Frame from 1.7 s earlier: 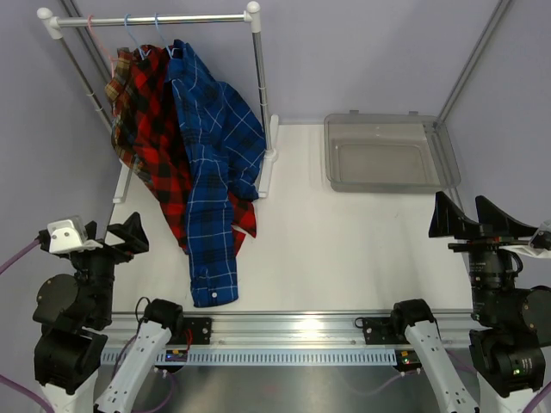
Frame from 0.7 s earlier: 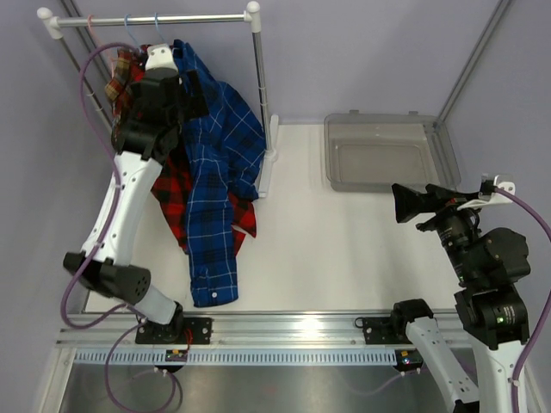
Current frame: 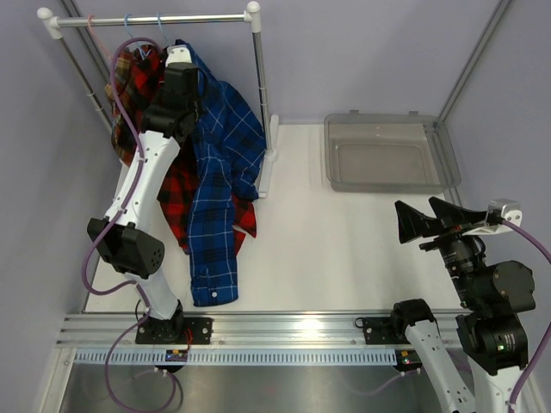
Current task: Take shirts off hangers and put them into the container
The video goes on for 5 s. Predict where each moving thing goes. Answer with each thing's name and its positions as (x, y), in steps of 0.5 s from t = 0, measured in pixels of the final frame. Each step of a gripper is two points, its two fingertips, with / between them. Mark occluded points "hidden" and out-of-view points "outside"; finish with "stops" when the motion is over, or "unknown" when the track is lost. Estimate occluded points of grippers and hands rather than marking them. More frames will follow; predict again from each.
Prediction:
blue plaid shirt: (218, 168) (213, 161) (210, 166) (205, 172) (215, 187) (239, 218) (243, 222) (244, 223) (245, 222) (247, 222) (254, 223)
red and black checked shirt: (176, 155) (173, 154) (170, 149) (163, 145) stops
light blue wire hanger: (182, 76) (176, 67) (177, 84) (180, 104) (207, 129) (257, 176) (273, 186) (275, 188) (278, 187) (282, 187) (296, 186)
robot's left gripper: (185, 104)/(187, 104) (181, 93)/(181, 93) (174, 127)/(174, 127) (181, 171)/(181, 171) (178, 162)/(178, 162) (228, 211)/(228, 212) (252, 222)/(252, 223) (251, 222)/(251, 222) (251, 222)/(251, 222) (239, 210)/(254, 223) (223, 211)/(241, 223)
robot's right gripper: (399, 200)/(431, 196) (397, 200)/(429, 196) (395, 201)/(427, 196) (390, 196)/(422, 191) (387, 196)/(418, 190) (362, 186)/(390, 180) (293, 184)/(317, 170) (259, 169)/(278, 155) (260, 166)/(264, 163) (278, 160)/(278, 160) (304, 152)/(304, 152)

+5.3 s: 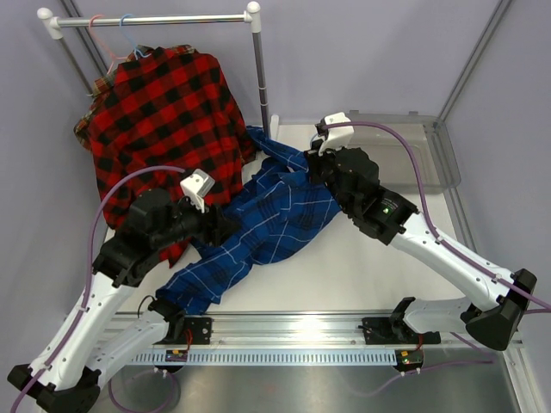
blue plaid shirt: (257, 223) (257, 223) (264, 225) (274, 228) (299, 237) (297, 245) (294, 246) stops
light blue wire hanger: (299, 185) (301, 185) (323, 182) (339, 183) (359, 187) (340, 202) (324, 209) (313, 214) (312, 209) (298, 209) (266, 216)
robot's left gripper: (226, 215)/(240, 225) (235, 223)/(235, 223) (225, 229)/(225, 229) (222, 228)/(222, 228) (218, 226)/(218, 226) (212, 228)/(237, 238) (232, 203)/(252, 220) (265, 213)/(280, 226) (276, 221)/(277, 222) (259, 223)/(259, 223) (231, 241)/(231, 241)
robot's right gripper: (308, 151)/(308, 151) (312, 152)/(312, 152) (337, 152)/(337, 152) (358, 152)/(358, 152) (402, 154)/(402, 154) (363, 165)/(363, 165) (338, 177)/(338, 177) (329, 174)/(329, 174) (328, 169)/(328, 169) (321, 182)/(345, 174) (326, 197)/(354, 188)

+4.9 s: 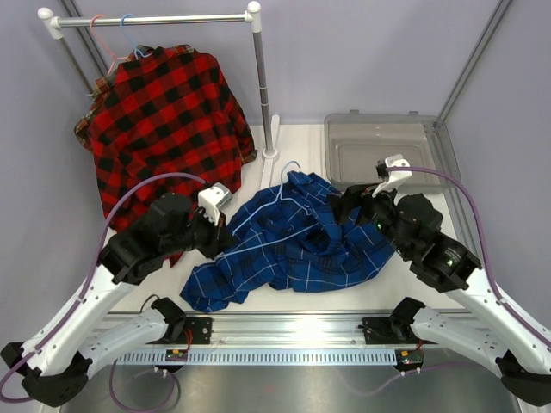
blue plaid shirt: (292, 245) (290, 245) (290, 245) (290, 245) (290, 245) (291, 244) (289, 244) (281, 246) (280, 219) (385, 76) (412, 86)
light blue wire hanger: (272, 219) (224, 201) (205, 116) (213, 66) (227, 71) stops
robot's left gripper: (235, 240)/(235, 240) (195, 234)/(195, 234) (193, 157)/(193, 157) (201, 94)/(201, 94) (217, 110)/(218, 110) (186, 119)/(221, 119) (159, 162)/(196, 161) (153, 167)/(190, 166) stops
robot's right gripper: (328, 195)/(356, 186) (322, 206)/(350, 198) (322, 215)/(351, 206) (328, 219)/(356, 209) (328, 220)/(356, 211) (320, 225)/(348, 217) (306, 249)/(334, 246) (311, 253)/(311, 253) (307, 187)/(307, 187) (419, 35)/(419, 35) (456, 26)/(456, 26)

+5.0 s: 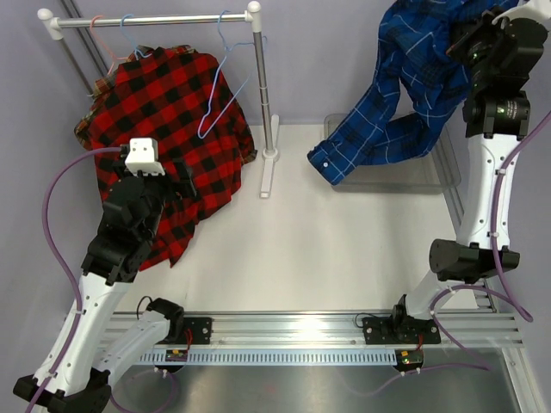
blue plaid shirt: (412, 86) (410, 116) (398, 131) (387, 146) (382, 152) stops
robot's left gripper: (152, 169)/(189, 167) (152, 169)/(189, 167) (152, 168)/(189, 167) (152, 168)/(189, 167) (152, 168)/(189, 167) (151, 169)/(188, 167) (137, 144)/(175, 138) (78, 109)/(114, 92) (91, 123)/(121, 107) (119, 129)/(145, 116) (104, 124)/(134, 111)
robot's right gripper: (456, 26)/(456, 26) (434, 75)/(434, 75) (407, 116)/(407, 116) (393, 152)/(393, 152) (390, 156)/(394, 158) (401, 107)/(425, 120) (387, 164)/(413, 171) (361, 183)/(386, 184) (350, 190)/(374, 188) stops

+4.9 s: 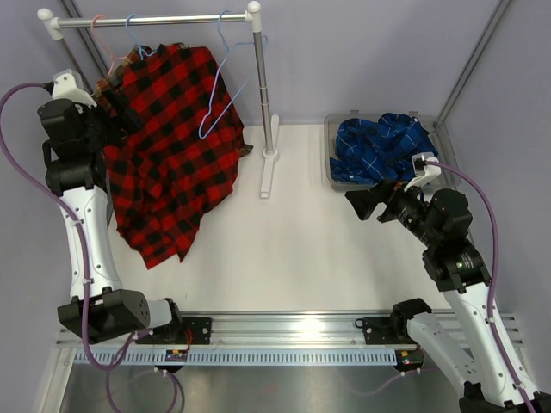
red and black checked shirt: (172, 151) (173, 151) (175, 150) (175, 150) (176, 150) (179, 150) (181, 150) (181, 150) (180, 148) (179, 150) (184, 173)
light blue wire hanger: (150, 69) (150, 69) (151, 69) (153, 70) (155, 71) (158, 71) (159, 71) (159, 71) (158, 61) (154, 69) (161, 121)
robot's left gripper: (105, 124)/(135, 112) (93, 122)/(126, 111) (113, 122)/(142, 116) (125, 111)/(147, 107) (134, 113)/(153, 109) (151, 119)/(158, 118) (159, 123)/(166, 122) (158, 115)/(158, 114) (153, 103)/(153, 103) (147, 105)/(148, 105) (154, 168)/(155, 168)

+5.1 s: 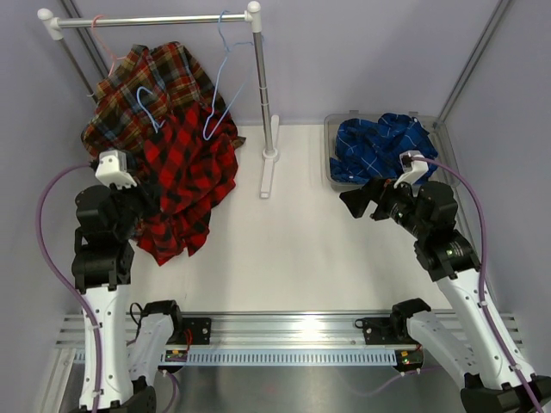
red and black checked shirt: (186, 181) (198, 195) (213, 207) (223, 199) (236, 207) (248, 229) (251, 229) (251, 229) (250, 231) stops
light blue wire hanger: (164, 139) (187, 164) (214, 175) (235, 152) (262, 149) (284, 171) (285, 175) (285, 175) (286, 180) (287, 188) (289, 188)
robot's left gripper: (160, 185)/(160, 185) (172, 220)/(172, 220) (191, 232)/(191, 232) (189, 200)/(189, 200) (230, 193)/(230, 194) (244, 202)/(244, 202) (243, 204)/(243, 204) (243, 204)/(243, 204) (241, 193)/(254, 206) (269, 181)/(279, 190) (275, 185)/(275, 185)
robot's right gripper: (342, 194)/(366, 191) (341, 193)/(365, 191) (340, 192)/(364, 189) (342, 190)/(366, 185) (336, 183)/(361, 177) (301, 165)/(327, 155) (273, 149)/(298, 138) (276, 143)/(277, 142) (285, 151)/(285, 151) (286, 156)/(286, 156) (289, 155)/(289, 155)

